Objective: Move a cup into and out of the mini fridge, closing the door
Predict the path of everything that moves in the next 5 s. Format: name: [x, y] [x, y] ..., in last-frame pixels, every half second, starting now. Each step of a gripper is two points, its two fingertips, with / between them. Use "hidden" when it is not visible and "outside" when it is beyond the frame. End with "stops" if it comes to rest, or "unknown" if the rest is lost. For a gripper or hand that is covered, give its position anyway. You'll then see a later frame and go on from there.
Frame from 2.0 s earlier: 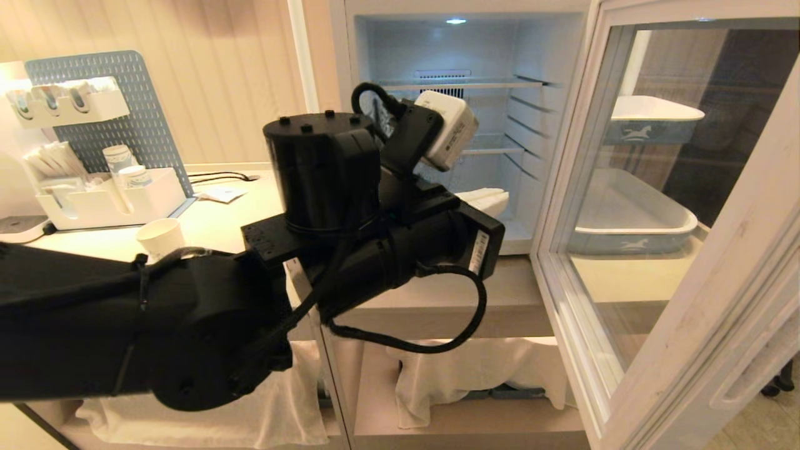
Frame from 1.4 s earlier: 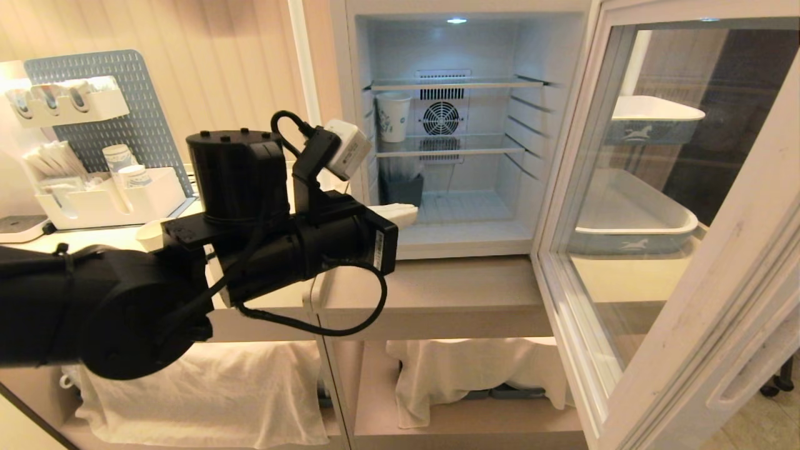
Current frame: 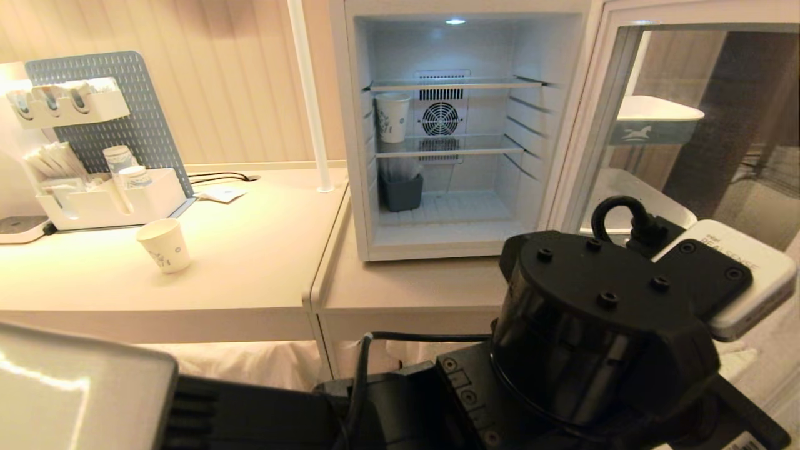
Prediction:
glass mini fridge door: [698, 215] [698, 204] [698, 204] [698, 204] [698, 204] [698, 204] [685, 194] [664, 180] [678, 179] [703, 178] [723, 170]
white paper cup with blue print: [165, 246] [165, 246] hidden hidden [165, 246] [165, 246] [178, 236] [192, 222] [207, 222] [244, 222] [287, 221]
robot's left gripper: [743, 339]/[749, 343] [522, 240]/[525, 242] [315, 253]/[318, 254] [64, 368]/[68, 368] outside outside outside outside outside stops

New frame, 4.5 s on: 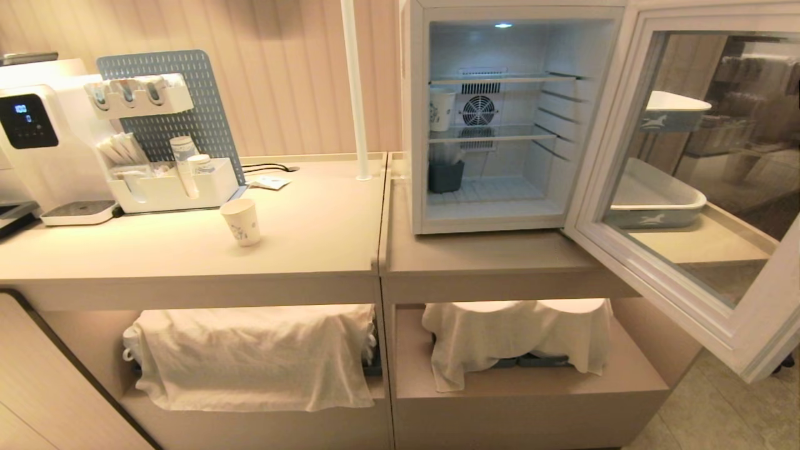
glass mini fridge door: [701, 179] [721, 171] [741, 164] [758, 180] [775, 195] [786, 210] hidden hidden hidden hidden hidden
white paper cup with blue print: [241, 222] [284, 221] [326, 220] [368, 219] [411, 218] [454, 217] [474, 223] [487, 231] [495, 246] [501, 257] [501, 257]

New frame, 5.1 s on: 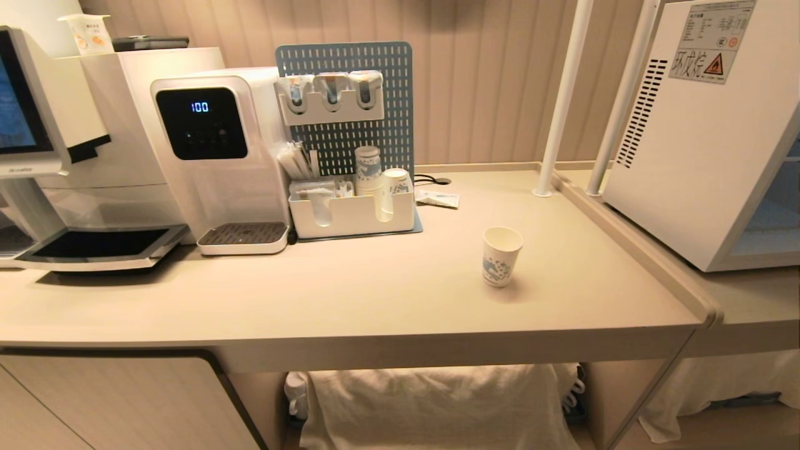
robot's right gripper: outside [670, 262]/[672, 262] [605, 316]/[607, 316] [557, 289]/[558, 289] [525, 280]/[540, 282] [519, 289]/[548, 288] [511, 287]/[547, 274] [496, 286]/[533, 272] [486, 272]/[525, 259] [478, 267]/[516, 256] [489, 265]/[508, 261]

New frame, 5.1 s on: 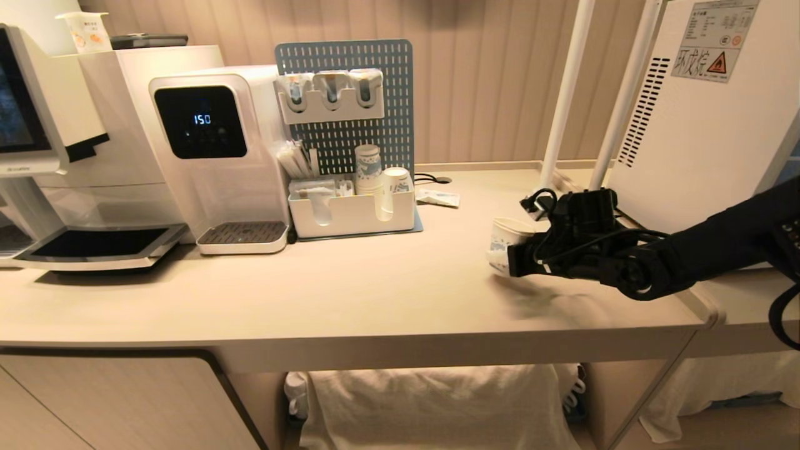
glass mini fridge door: hidden hidden hidden hidden hidden hidden hidden [792, 260] [778, 248] [761, 221] [748, 198]
white paper cup with blue print: [509, 248] [577, 231] [752, 339] hidden hidden hidden hidden hidden hidden hidden hidden
robot's right gripper: [491, 260]/[509, 256] [549, 239]/[573, 235] [709, 357]/[744, 348] outside outside stops

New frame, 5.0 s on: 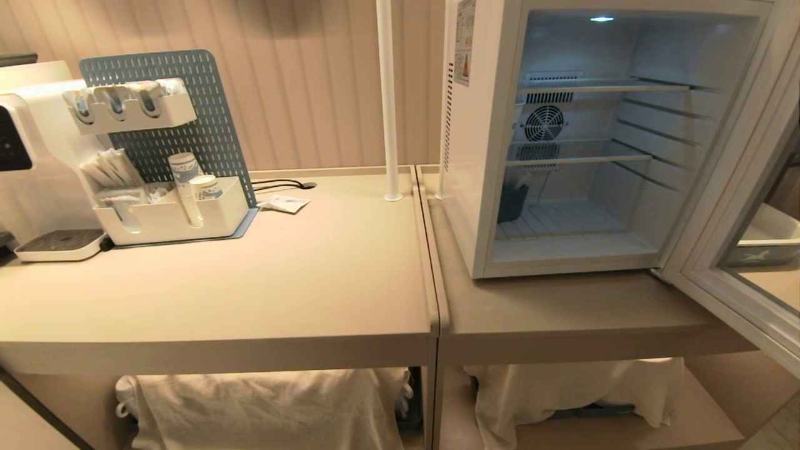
white paper cup with blue print: hidden hidden hidden [599, 212] [585, 205] [571, 201] [565, 206] stops
robot's right gripper: outside outside [758, 301]/[784, 309] [596, 258]/[619, 262] [559, 210]/[578, 210] [547, 215]/[566, 212] [544, 219]/[562, 211] [543, 226]/[561, 218] [540, 222]/[561, 214] [534, 227]/[566, 215] [553, 233]/[591, 222]

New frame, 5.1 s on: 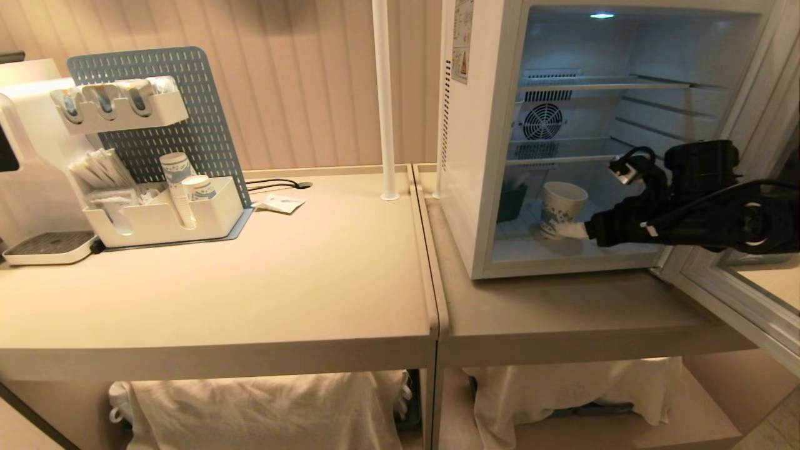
glass mini fridge door: [745, 195] [745, 195] [745, 195] [745, 195] [745, 195] [737, 182] [724, 166] [716, 159] [699, 159] [661, 161] [617, 165]
white paper cup with blue print: [561, 210] [561, 210] [561, 210] [561, 210] [561, 210] [549, 200] [531, 184] [517, 174] [493, 174] [455, 174] [416, 175]
robot's right gripper: [558, 234]/[598, 223] [650, 246]/[675, 241] outside outside outside stops

